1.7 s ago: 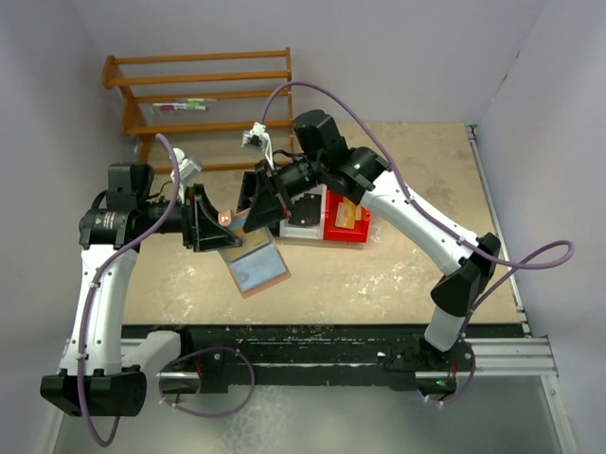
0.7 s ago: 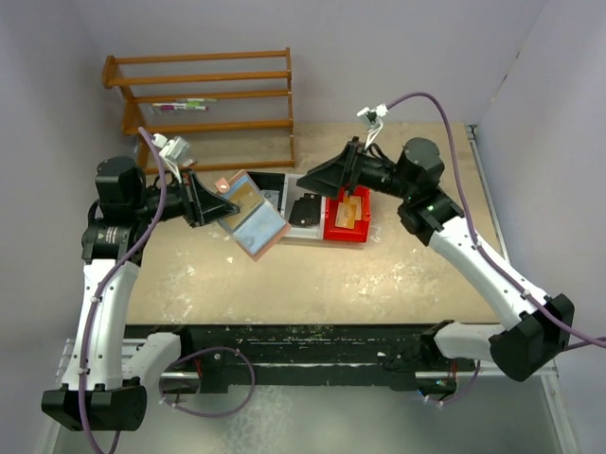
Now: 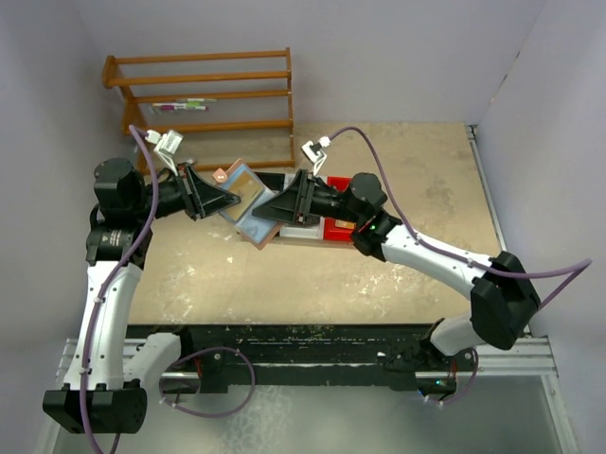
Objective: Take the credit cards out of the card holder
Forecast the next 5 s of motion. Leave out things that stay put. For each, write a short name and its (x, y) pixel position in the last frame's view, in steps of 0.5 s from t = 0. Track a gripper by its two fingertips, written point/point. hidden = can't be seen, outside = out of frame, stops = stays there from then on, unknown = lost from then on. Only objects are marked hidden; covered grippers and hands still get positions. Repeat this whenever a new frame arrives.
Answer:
pink card holder with blue sleeves: (250, 203) (250, 203) (250, 206) (252, 210) (252, 211) (247, 209) (242, 213) (243, 220) (245, 220) (249, 216) (253, 215)
gold credit card: (242, 194) (244, 195) (246, 198) (249, 204) (266, 214) (310, 211) (345, 194) (348, 210) (345, 214) (345, 219) hidden
robot's left gripper: (239, 196)/(239, 196) (242, 198)/(242, 198) (241, 198)/(241, 198) (242, 201)/(242, 201) (243, 206)/(243, 206) (239, 197)/(239, 197) (233, 206)/(233, 206) (234, 212)/(234, 212) (235, 212)/(235, 212) (238, 206)/(238, 207) (240, 202)/(240, 203)
robot's right gripper: (253, 210)/(254, 210) (249, 207)/(249, 207) (248, 207)/(248, 207) (253, 214)/(253, 214) (266, 231)/(266, 231) (319, 216)/(319, 216) (348, 213)/(348, 213) (352, 210)/(352, 210) (350, 216)/(355, 216) (328, 181)/(345, 178) (292, 230)/(294, 206)

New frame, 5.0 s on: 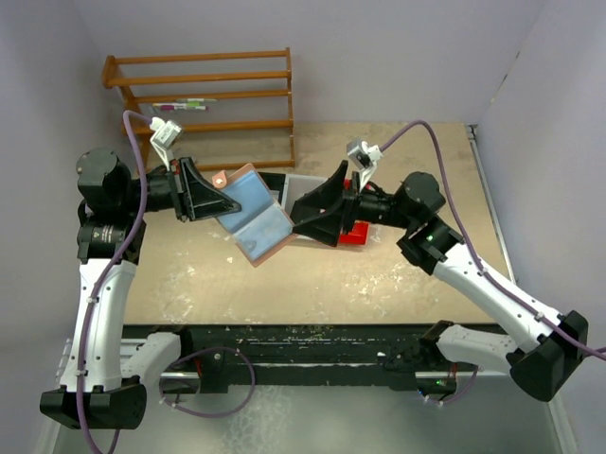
pink card holder with blue sleeves: (253, 215) (252, 213) (251, 212) (252, 215) (252, 220) (252, 226) (252, 231) (248, 231) (243, 230) (247, 235) (249, 237)
silver credit card: hidden hidden hidden (262, 239) (262, 243) (263, 249) (263, 253) (260, 253) (254, 249) (257, 255) (259, 259)
robot's left gripper: (240, 203)/(240, 203) (240, 203)/(240, 203) (240, 203)/(240, 203) (240, 203)/(240, 203) (239, 206)/(239, 206) (240, 215)/(240, 218) (230, 199)/(236, 218) (230, 219)/(236, 241) (233, 228)/(234, 234) (237, 232)/(238, 233) (238, 235)/(238, 235)
robot's right gripper: (293, 227)/(297, 203) (284, 235)/(286, 219) (274, 230)/(277, 217) (265, 219)/(266, 204) (253, 215)/(252, 206) (246, 217)/(246, 217) (252, 218)/(252, 217) (246, 216)/(246, 216) (240, 218)/(241, 216) (254, 238)/(251, 220) (271, 246)/(268, 217)

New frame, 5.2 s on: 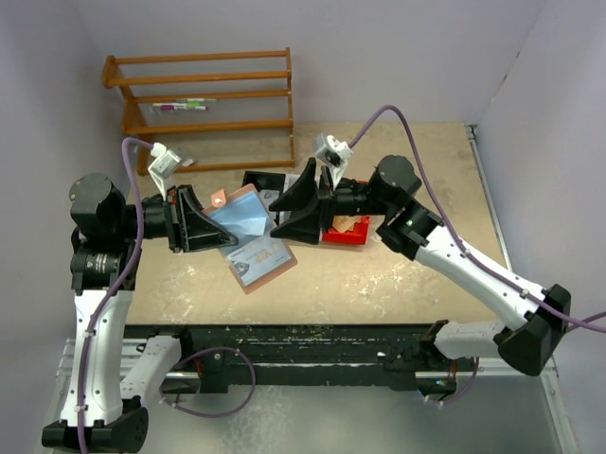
pink card holder with blue sleeves: (249, 238) (250, 238) (251, 240) (251, 242) (251, 244) (248, 249) (246, 227) (252, 208) (255, 206) (257, 202) (247, 207)
silver credit card: (259, 260) (260, 259) (260, 259) (258, 261) (257, 263) (254, 266) (245, 245) (241, 223) (242, 218) (241, 212) (232, 216)
robot's left gripper: (238, 236)/(238, 236) (239, 236)/(239, 236) (239, 233)/(237, 245) (234, 231)/(235, 235) (237, 238)/(237, 238) (237, 243)/(237, 244) (235, 233)/(240, 252) (241, 229)/(242, 239) (241, 227)/(241, 229) (241, 225)/(241, 226) (230, 226)/(230, 226)
robot's right gripper: (270, 232)/(268, 209) (257, 226)/(252, 213) (246, 217)/(245, 217) (250, 214)/(250, 213) (244, 224)/(243, 206) (248, 238)/(246, 225) (244, 223)/(244, 222) (263, 193)/(263, 193) (264, 199)/(264, 198) (266, 210)/(269, 204) (295, 178)/(305, 170)

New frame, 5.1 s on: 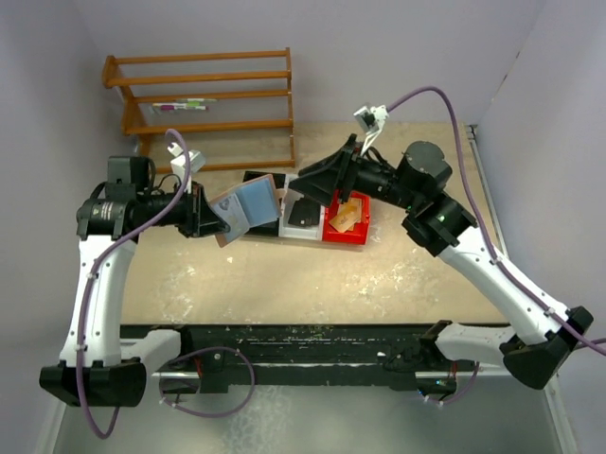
pink card holder with blue sleeves: (244, 209) (248, 221) (250, 224) (251, 224) (254, 227) (255, 230) (257, 234) (255, 233) (250, 233) (248, 234) (247, 256)
silver credit card: (230, 217) (236, 226) (239, 230) (240, 231) (242, 232) (247, 234) (255, 235) (276, 228) (312, 206) (290, 182) (265, 193)
robot's left gripper: (229, 226)/(229, 226) (234, 237)/(234, 237) (237, 240)/(237, 240) (237, 242)/(237, 242) (239, 241)/(239, 241) (240, 242)/(240, 242) (240, 242)/(240, 242) (239, 240)/(239, 241) (235, 244)/(235, 244) (226, 239)/(226, 240) (225, 250)/(225, 251)
robot's right gripper: (288, 184)/(296, 174) (243, 229)/(247, 222) (248, 230)/(251, 225) (252, 233)/(254, 227) (249, 228)/(249, 227) (252, 233)/(252, 232) (265, 234)/(265, 234) (290, 222)/(290, 222) (324, 206)/(324, 206) (301, 183)/(301, 183) (266, 191)/(267, 191)

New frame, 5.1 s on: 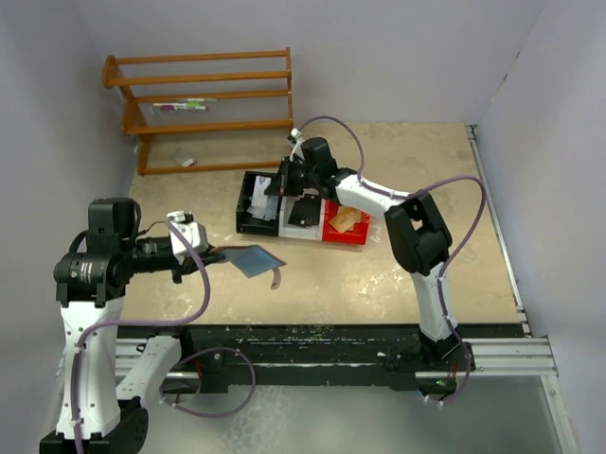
robot's left gripper: (225, 253)/(225, 254) (224, 248)/(224, 249) (231, 256)/(231, 257) (239, 236)/(244, 262) (182, 205)/(208, 216) (183, 240)/(212, 245) (173, 239)/(204, 242) (169, 242)/(201, 244) (170, 243)/(202, 246) stops
robot's right gripper: (266, 192)/(266, 192) (265, 190)/(270, 191) (285, 167)/(309, 167) (365, 183)/(394, 191) (423, 203)/(457, 216) (456, 222)/(488, 245) (430, 227)/(466, 238) (428, 230)/(463, 241) (419, 230)/(455, 237) (413, 237)/(448, 240) (405, 237)/(440, 236)

